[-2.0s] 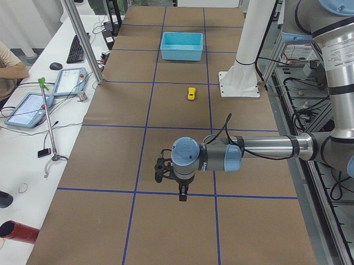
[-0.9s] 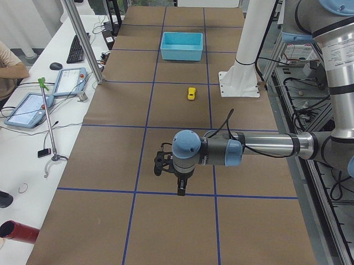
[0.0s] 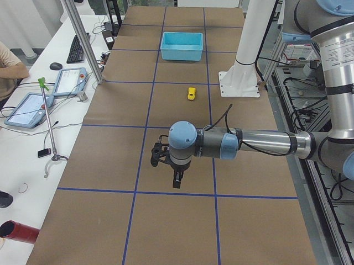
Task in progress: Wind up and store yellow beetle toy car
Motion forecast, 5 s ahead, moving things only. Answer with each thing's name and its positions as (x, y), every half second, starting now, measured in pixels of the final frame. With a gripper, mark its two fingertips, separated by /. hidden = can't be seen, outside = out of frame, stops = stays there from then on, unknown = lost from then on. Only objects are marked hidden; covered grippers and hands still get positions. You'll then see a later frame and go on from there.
robot's left gripper: (177, 184)/(181, 165) (166, 160)/(174, 145) (161, 132)/(173, 122) (167, 112)/(180, 107) (170, 95)/(184, 94) (170, 87)/(183, 88) (179, 88)/(192, 87) (184, 87)/(197, 87) (185, 89)/(197, 89) stops

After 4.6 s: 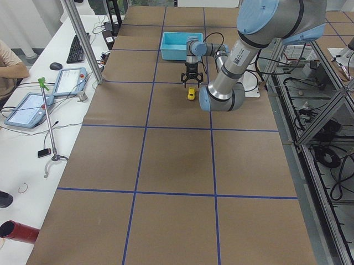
yellow beetle toy car: (191, 93) (191, 93) (191, 93) (188, 95) (180, 98) (172, 101) (168, 106) (167, 112) (167, 116) (167, 120) (167, 123)
robot's left gripper: (186, 90)/(198, 89) (186, 90)/(199, 90) (186, 91)/(198, 91) (188, 92)/(196, 92) (186, 90)/(192, 90) (171, 97)/(178, 97) (164, 102)/(172, 103) (165, 109)/(172, 109) (162, 114)/(170, 114) (163, 118)/(171, 118) (165, 120)/(172, 120)

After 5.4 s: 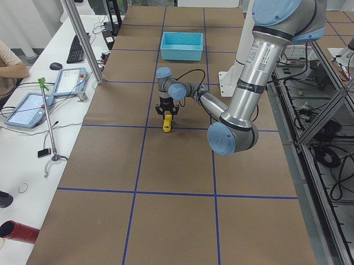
yellow beetle toy car: (167, 123) (169, 126) (170, 128) (171, 131) (171, 133) (171, 135) (172, 138) (173, 141) (173, 143) (171, 138) (167, 130)
robot's left gripper: (165, 120)/(172, 120) (166, 123)/(173, 124) (168, 125)/(175, 125) (169, 128)/(177, 128) (169, 130)/(177, 130) (169, 131)/(177, 132) (170, 134)/(178, 135) (171, 137)/(178, 137) (171, 139)/(179, 140) (171, 141)/(179, 142) (167, 134)/(175, 135)

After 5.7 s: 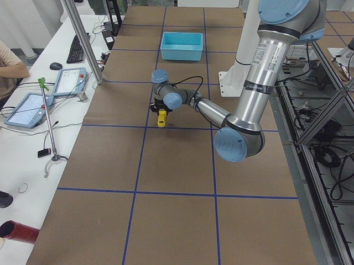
yellow beetle toy car: (161, 118) (165, 118) (169, 117) (171, 118) (171, 119) (172, 121) (172, 123) (172, 125) (173, 127) (173, 130) (173, 133)
robot's left gripper: (159, 116)/(167, 116) (166, 112)/(174, 112) (167, 112)/(175, 112) (168, 115)/(176, 116) (169, 116)/(176, 116) (169, 117)/(177, 118) (170, 119)/(177, 120) (170, 121)/(178, 122) (170, 123)/(178, 123) (171, 125)/(178, 126) (171, 128)/(179, 129)

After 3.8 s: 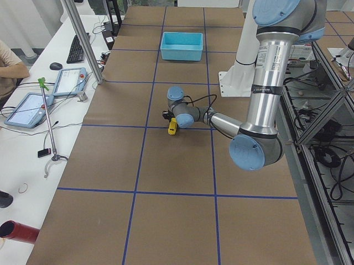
yellow beetle toy car: (173, 126) (173, 129) (173, 132) (173, 135) (172, 139) (172, 143) (172, 142) (172, 140) (180, 116) (193, 78) (196, 69)
robot's left gripper: (170, 122)/(178, 123) (170, 124)/(178, 125) (171, 127)/(179, 128) (171, 130)/(179, 131) (171, 134)/(179, 135) (170, 137)/(178, 139) (169, 141)/(177, 142) (165, 143)/(176, 145) (160, 146)/(175, 148) (157, 156)/(172, 155) (160, 172)/(173, 163)

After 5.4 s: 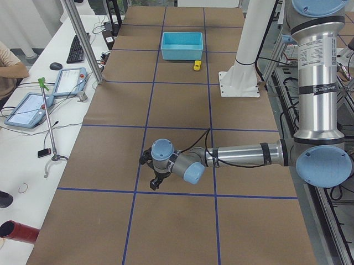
robot's left gripper: (157, 186)/(169, 173) (158, 195)/(163, 177) (156, 203)/(160, 183) (152, 205)/(158, 184) (152, 199)/(157, 178) (158, 194)/(161, 173) (162, 196)/(165, 175) stops
robot's right gripper: (176, 7)/(177, 2) (175, 6)/(175, 2) (170, 7)/(170, 2) (165, 10)/(164, 5) (168, 10)/(166, 6) (179, 16)/(174, 12) (192, 29)/(182, 26) (197, 40)/(185, 38) (199, 54)/(188, 52) (201, 61)/(190, 60) (203, 64)/(192, 64)

